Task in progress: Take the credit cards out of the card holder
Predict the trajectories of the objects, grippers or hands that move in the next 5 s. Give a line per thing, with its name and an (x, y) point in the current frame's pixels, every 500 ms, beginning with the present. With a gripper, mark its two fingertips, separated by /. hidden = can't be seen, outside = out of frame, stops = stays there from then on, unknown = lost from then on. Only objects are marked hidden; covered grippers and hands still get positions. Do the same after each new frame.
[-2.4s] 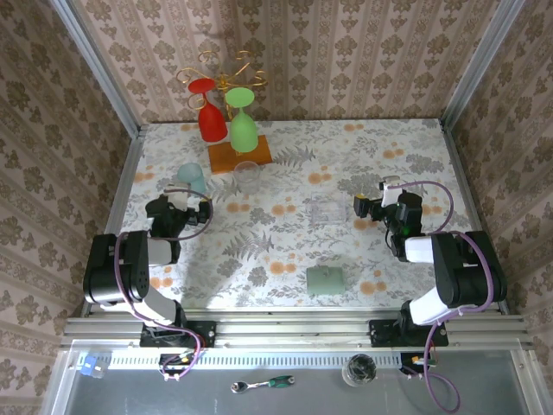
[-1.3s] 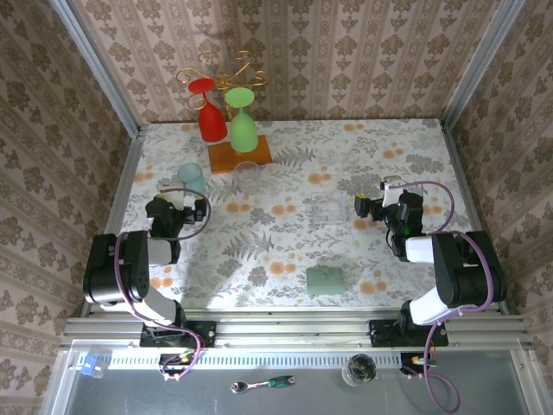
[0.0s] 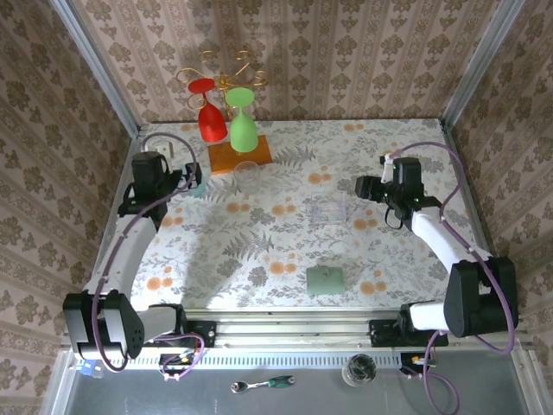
clear plastic tray: (328, 209) (328, 209) (328, 209) (328, 209) (327, 209) (322, 203) (314, 193) (310, 187) stops
robot's left gripper: (161, 172)/(193, 167) (166, 180)/(197, 175) (166, 188)/(196, 182) (165, 188)/(195, 182) (165, 189)/(195, 183) (165, 189)/(195, 183) (169, 190)/(199, 185) (168, 191)/(198, 186) (169, 191)/(199, 186) stops
robot's right gripper: (359, 182)/(380, 184) (342, 195)/(353, 196) (344, 194)/(352, 194) (340, 194)/(346, 195) (340, 197)/(343, 197) (337, 190)/(338, 190) (328, 180)/(329, 180) (325, 176)/(326, 176) (323, 175)/(327, 175) (328, 180)/(334, 181) (318, 234)/(331, 220)

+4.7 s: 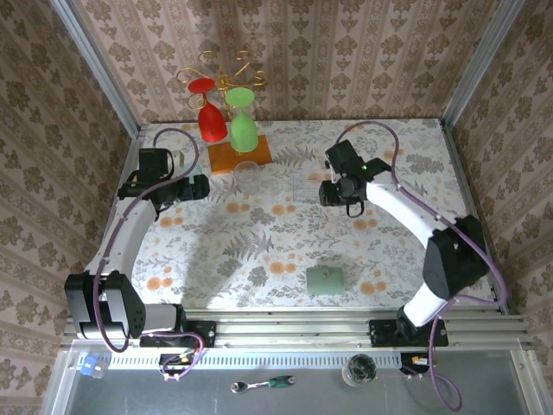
green card holder: (326, 280) (326, 280) (326, 280) (326, 281) (326, 283) (320, 278) (308, 265) (294, 237) (307, 234) (308, 228) (308, 228)
robot's right gripper: (326, 198)/(337, 197) (319, 261)/(327, 234) (330, 286)/(326, 254) (328, 288)/(323, 256) (329, 296)/(324, 267) (329, 294)/(325, 270) (307, 277)/(310, 256) (285, 243)/(302, 235) (297, 236)/(316, 234) (299, 230)/(318, 228) (297, 231)/(321, 228)

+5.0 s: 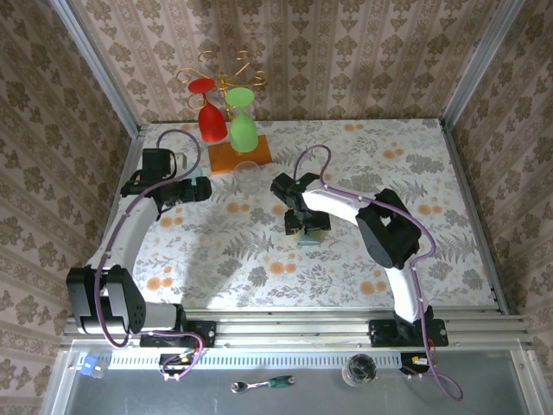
green card holder: (308, 228) (308, 228) (308, 228) (308, 228) (309, 228) (309, 228) (307, 228) (302, 227) stops
robot's left gripper: (175, 193)/(205, 189) (192, 196)/(221, 190) (255, 206)/(271, 201) (284, 212)/(288, 210) (289, 215)/(290, 214) (290, 216)/(290, 216) (290, 217)/(290, 217) (290, 218)/(290, 218) (292, 224)/(292, 224) stops
robot's right gripper: (297, 231)/(321, 228) (297, 219)/(321, 217) (308, 220)/(324, 219) (308, 224)/(320, 222) (308, 226)/(318, 225) (308, 227)/(317, 226) (310, 227)/(315, 227) (306, 226)/(306, 226) (299, 227)/(299, 227) (301, 227)/(301, 227) (306, 225)/(306, 225)

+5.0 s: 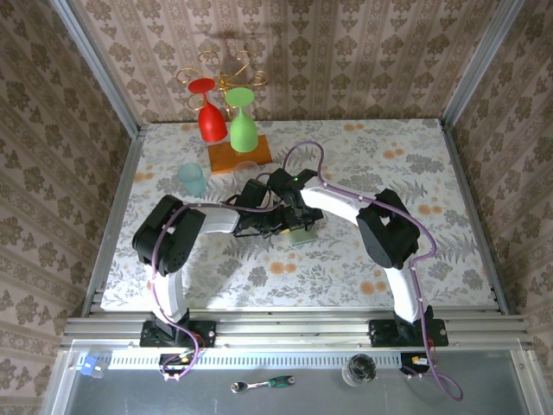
robot's left gripper: (293, 228)/(293, 228) (294, 227)/(294, 227) (293, 226)/(293, 226) (289, 226)/(292, 226) (287, 223)/(291, 222) (288, 221)/(292, 220) (288, 219)/(293, 218) (288, 216)/(293, 214) (282, 217)/(287, 215) (270, 217)/(275, 215) (267, 221)/(272, 218)
robot's right gripper: (306, 225)/(306, 225) (324, 226)/(324, 226) (321, 223)/(323, 222) (321, 226)/(326, 225) (317, 222)/(323, 223) (314, 224)/(319, 225) (315, 228)/(318, 228) (315, 226)/(316, 227) (316, 221)/(317, 221) (314, 223)/(315, 223) (305, 216)/(307, 216)

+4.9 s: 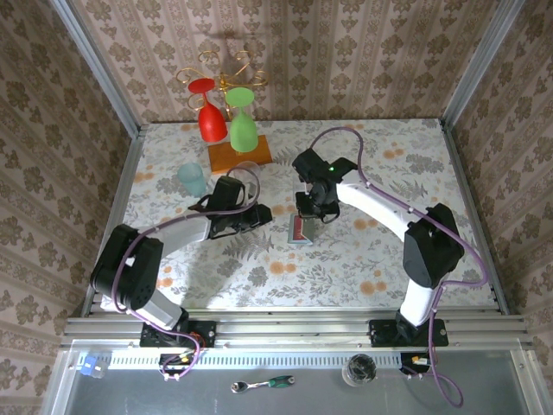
robot's left gripper: (268, 220)/(272, 217) (272, 224)/(275, 223) (284, 228)/(284, 228) (282, 231)/(282, 231) (277, 234)/(277, 234) (276, 234)/(276, 234) stops
robot's right gripper: (306, 216)/(308, 216) (307, 216)/(310, 216) (330, 225)/(332, 224) (334, 230)/(336, 230) (328, 230)/(329, 230) (327, 232)/(329, 232) (331, 234)/(333, 234) (331, 234)/(333, 234) (331, 232)/(334, 232) (333, 232)/(339, 232) (336, 231)/(346, 231)

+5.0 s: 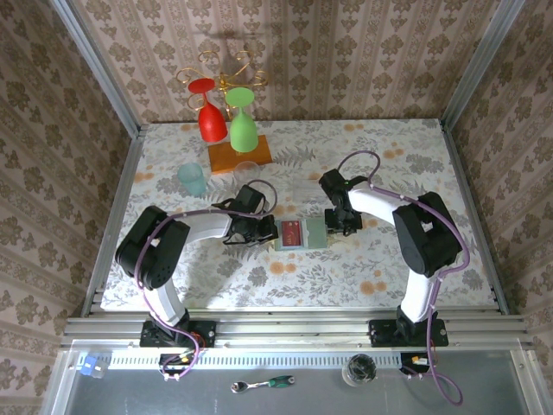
robot's left gripper: (275, 238)/(275, 238) (275, 238)/(275, 238) (274, 238)/(275, 238) (273, 231)/(274, 231) (282, 228)/(282, 228) (283, 233)/(283, 233) (282, 234)/(283, 234) (282, 233)/(282, 233) (282, 233)/(282, 233) (279, 232)/(279, 232) (284, 227)/(284, 227)
robot's right gripper: (336, 231)/(346, 231) (341, 230)/(352, 230) (341, 230)/(353, 230) (334, 216)/(347, 217) (304, 217)/(314, 219) (295, 225)/(302, 227) (294, 229)/(301, 231) (295, 230)/(298, 231) (296, 230)/(302, 232) (296, 225)/(303, 226) (300, 228)/(307, 230)

